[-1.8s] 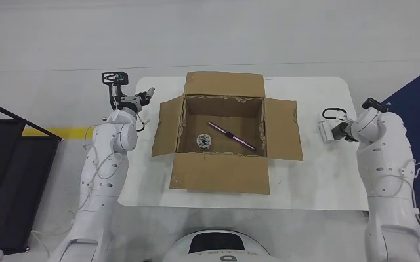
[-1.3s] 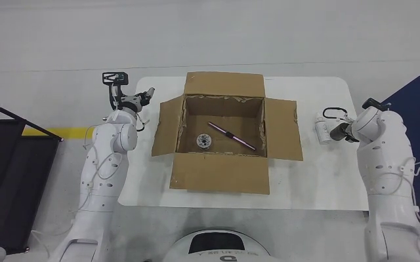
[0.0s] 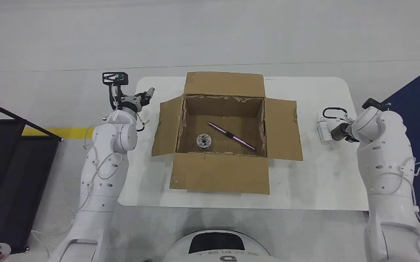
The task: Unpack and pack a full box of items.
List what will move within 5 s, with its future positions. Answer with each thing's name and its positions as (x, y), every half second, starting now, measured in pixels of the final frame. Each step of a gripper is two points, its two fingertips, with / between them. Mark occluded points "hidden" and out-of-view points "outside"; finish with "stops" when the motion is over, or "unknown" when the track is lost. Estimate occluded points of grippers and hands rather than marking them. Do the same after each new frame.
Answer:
robot's right gripper: (348, 133)/(351, 134) (348, 133)/(351, 134) (348, 133)/(351, 134) (349, 119)/(371, 138) (339, 123)/(360, 140) (337, 130)/(358, 139) (292, 109)/(304, 97) (280, 110)/(296, 98) (280, 110)/(296, 98) (275, 112)/(291, 98) (237, 132)/(253, 103)

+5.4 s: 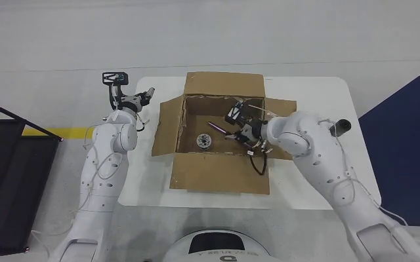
metal rod with black band: (232, 136) (232, 136) (232, 136) (232, 136) (232, 136) (231, 134) (234, 126) (250, 118) (304, 126) (345, 139) (346, 146)
robot's right gripper: (225, 139)/(237, 119) (218, 138)/(229, 121) (218, 143)/(236, 116) (221, 137)/(228, 128) (223, 137)/(230, 128) (229, 134)/(229, 133) (231, 123)/(231, 123) (243, 116)/(244, 116) (299, 126)/(299, 125) (342, 136)/(343, 136) (353, 142)/(353, 142)

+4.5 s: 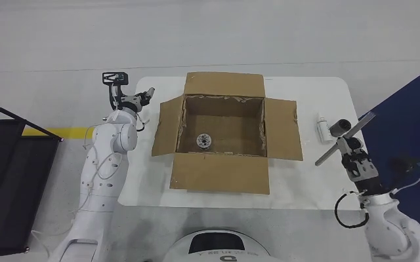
metal rod with black band: (345, 139) (346, 146) (343, 152) (336, 155) (332, 156) (331, 155) (331, 155) (331, 155) (331, 155) hidden (331, 155)
robot's right gripper: (342, 136)/(343, 136) (353, 142)/(353, 142) (341, 151)/(341, 152) (337, 153)/(337, 153) (334, 153)/(334, 153) (330, 149)/(337, 158) (334, 144)/(342, 157) (326, 137)/(347, 139) (263, 149)/(281, 122) (249, 160)/(266, 124) (201, 148)/(216, 120)

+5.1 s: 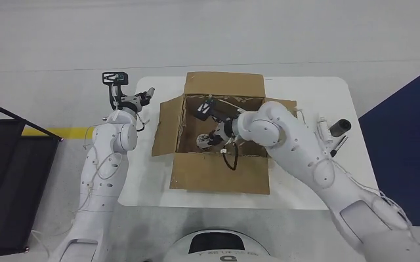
round metal hub with holes: (204, 141) (204, 141) (202, 141) (205, 135) (255, 119) (311, 133) (317, 149) (315, 152) (314, 153) (314, 153) hidden
robot's right gripper: (198, 147)/(215, 120) (197, 141)/(214, 125) (205, 139)/(210, 134) (207, 128)/(208, 128) (251, 114)/(251, 114) (333, 133)/(333, 133) (328, 149)/(329, 150) (322, 150)/(324, 152) (324, 135)/(342, 154) (279, 129)/(304, 118) (225, 126)/(255, 99)

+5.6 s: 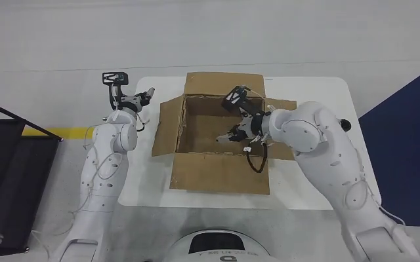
open cardboard box: (224, 132) (224, 132) (224, 133) (226, 143) stops
robot's right gripper: (216, 141)/(240, 113) (217, 137)/(232, 122) (218, 158)/(231, 134) (222, 172)/(227, 139) (233, 165)/(235, 129) (245, 162)/(261, 125) (265, 141)/(286, 111) (312, 155)/(338, 139) (304, 159)/(326, 148) (299, 158)/(325, 148) (307, 154)/(315, 150)

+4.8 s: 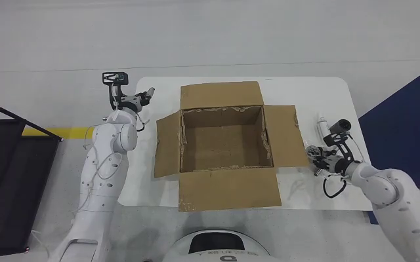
round metal hub with holes: (313, 153) (332, 146) (307, 146) (259, 141) (225, 137) stops
robot's right gripper: (302, 156)/(317, 150) (321, 146)/(329, 143) (308, 149)/(316, 138) (242, 151)/(247, 139) (220, 142)/(225, 133) (213, 145)/(224, 130) (232, 150)/(246, 114) (348, 157)/(362, 136) (340, 135)/(363, 140) (336, 119)/(360, 128) (333, 118)/(352, 125)

